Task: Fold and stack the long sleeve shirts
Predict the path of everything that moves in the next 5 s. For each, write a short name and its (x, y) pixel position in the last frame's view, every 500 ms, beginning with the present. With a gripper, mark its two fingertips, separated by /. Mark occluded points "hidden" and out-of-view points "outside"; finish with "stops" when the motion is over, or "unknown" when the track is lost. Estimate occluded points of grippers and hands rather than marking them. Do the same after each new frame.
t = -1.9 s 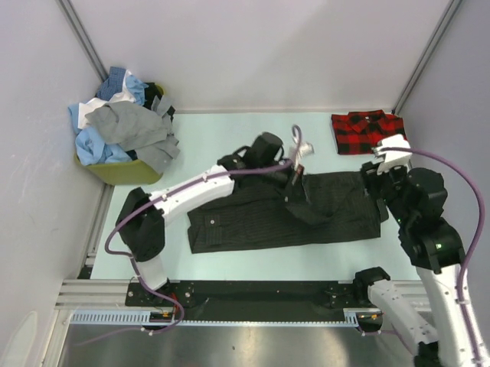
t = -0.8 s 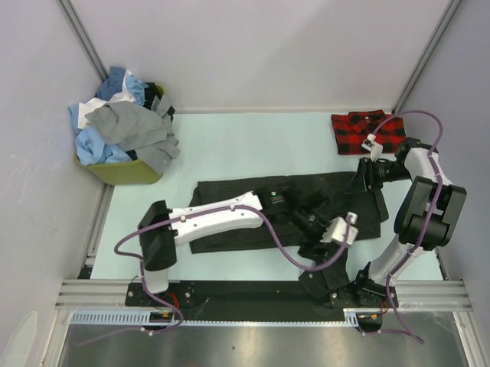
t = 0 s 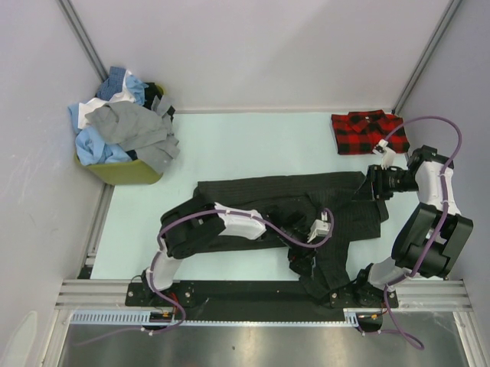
robot's left gripper: (314, 265)/(313, 280) (315, 285)/(315, 285) (336, 262)/(336, 262) (353, 263)/(353, 263) (330, 218)/(330, 218) (278, 198)/(278, 199) (302, 207)/(302, 207) (299, 199)/(299, 200) (298, 207)/(297, 207) (285, 160)/(281, 193) (293, 161)/(294, 194)
robot's right gripper: (352, 198)/(357, 198) (355, 200)/(361, 200) (355, 197)/(360, 197) (350, 190)/(355, 190) (351, 187)/(357, 188) (337, 189)/(344, 188) (341, 184)/(350, 177) (317, 212)/(320, 187) (303, 217)/(302, 207) (305, 204)/(305, 204) (304, 191)/(304, 191)

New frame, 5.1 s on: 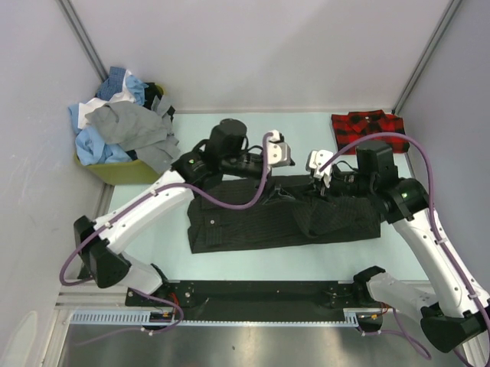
robot's left gripper: (295, 166)/(295, 198) (295, 177)/(293, 208) (303, 190)/(303, 191) (311, 165)/(311, 165) (330, 126)/(330, 128) (341, 121)/(341, 121) (342, 138)/(342, 138) (293, 148)/(303, 169) (307, 174)/(316, 194) (328, 156)/(340, 172) (331, 180)/(331, 181)
robot's right gripper: (304, 190)/(304, 190) (307, 183)/(307, 183) (309, 180)/(309, 180) (338, 174)/(363, 157) (358, 174)/(376, 165) (349, 163)/(368, 141) (351, 145)/(353, 141) (371, 115)/(371, 115) (369, 115)/(369, 115) (371, 118)/(371, 118) (370, 120)/(370, 120)

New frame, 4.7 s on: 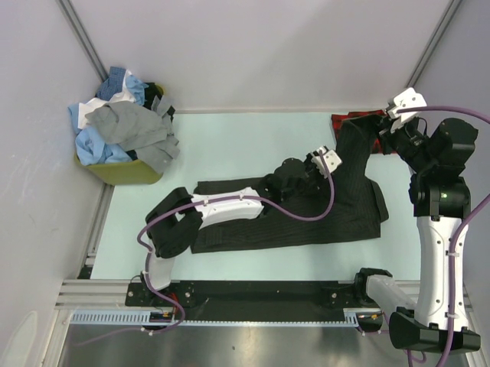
robot's left gripper: (329, 160)/(334, 167) (332, 192)/(332, 192) (313, 210)/(313, 225) (277, 180)/(285, 209) (277, 184)/(287, 208) (268, 190)/(268, 190) (240, 195)/(240, 195) (215, 201)/(225, 202) (221, 176)/(232, 186) (231, 196)/(236, 208) (227, 205)/(227, 205)
robot's right gripper: (370, 118)/(370, 118) (368, 123)/(368, 123) (351, 157)/(351, 157) (310, 189)/(310, 189) (288, 193)/(288, 193) (281, 194)/(287, 181) (316, 186)/(326, 180) (327, 198)/(336, 195) (335, 196)/(342, 192) stops

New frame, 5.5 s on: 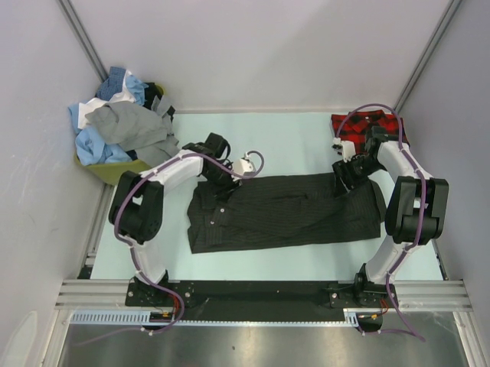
dark pinstriped long sleeve shirt: (286, 212) (286, 212) (286, 212) (286, 212) (286, 212) (271, 211) (255, 209) (250, 207) (249, 194) (255, 196) (256, 199)
robot's left gripper: (225, 192)/(228, 202) (228, 201)/(229, 203) (220, 196)/(220, 196) (214, 187)/(219, 197) (219, 184)/(222, 191) (209, 189)/(209, 189) (189, 196)/(189, 196) (185, 200)/(185, 200) (187, 216)/(187, 216) (203, 229)/(203, 229) (204, 230)/(204, 230)
robot's right gripper: (335, 196)/(344, 192) (335, 197)/(344, 192) (334, 197)/(345, 192) (342, 187)/(356, 182) (368, 197)/(382, 195) (371, 200)/(385, 201) (348, 210)/(357, 216) (338, 193)/(338, 193) (320, 144)/(320, 144) (313, 135)/(320, 134) (313, 176)/(322, 180)

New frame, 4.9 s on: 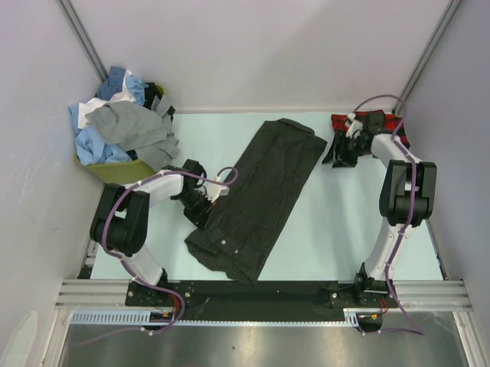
dark pinstriped long sleeve shirt: (256, 199) (256, 199) (261, 196) (270, 193) (276, 202) (276, 202) (276, 202) (275, 202) (275, 203) (274, 204) (275, 185)
robot's left gripper: (204, 230)/(204, 230) (204, 231)/(204, 231) (206, 232)/(206, 232) (234, 242)/(234, 242) (236, 238)/(242, 246) (241, 215)/(240, 245) (244, 252)/(233, 276) (253, 251)/(243, 271) (248, 264)/(248, 264) (247, 265)/(247, 265) (253, 204)/(253, 204)
robot's right gripper: (322, 163)/(331, 166) (309, 174)/(316, 178) (307, 164)/(307, 164) (309, 150)/(309, 150) (321, 152)/(337, 152) (308, 191)/(313, 165) (320, 276)/(307, 256) (312, 270)/(302, 255) (305, 260)/(305, 260) (306, 255)/(306, 255) (302, 197)/(302, 197)

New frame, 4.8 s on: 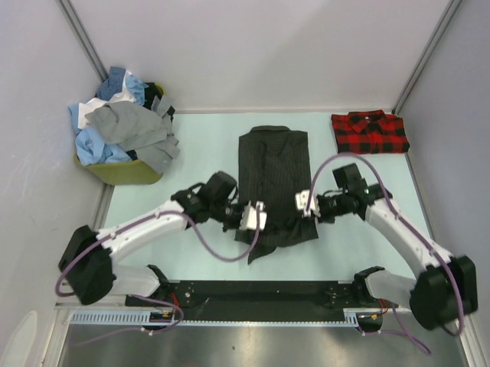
dark pinstriped long sleeve shirt: (275, 189) (275, 177) stops
robot's left gripper: (252, 227)/(252, 227) (252, 184)/(252, 184) (253, 179)/(253, 182) (223, 154)/(234, 166) (250, 180)/(260, 190) (238, 201)/(249, 204) (257, 220)/(267, 221) (248, 221)/(257, 220) (259, 193)/(268, 188) (244, 181)/(256, 186) (264, 215)/(266, 235)
robot's right gripper: (303, 219)/(303, 219) (299, 177)/(299, 177) (302, 177)/(302, 173) (315, 161)/(320, 154) (284, 180)/(286, 179) (292, 192)/(295, 193) (286, 215)/(289, 217) (296, 205)/(298, 209) (281, 179)/(282, 182) (290, 173)/(292, 175) (270, 185)/(272, 186)

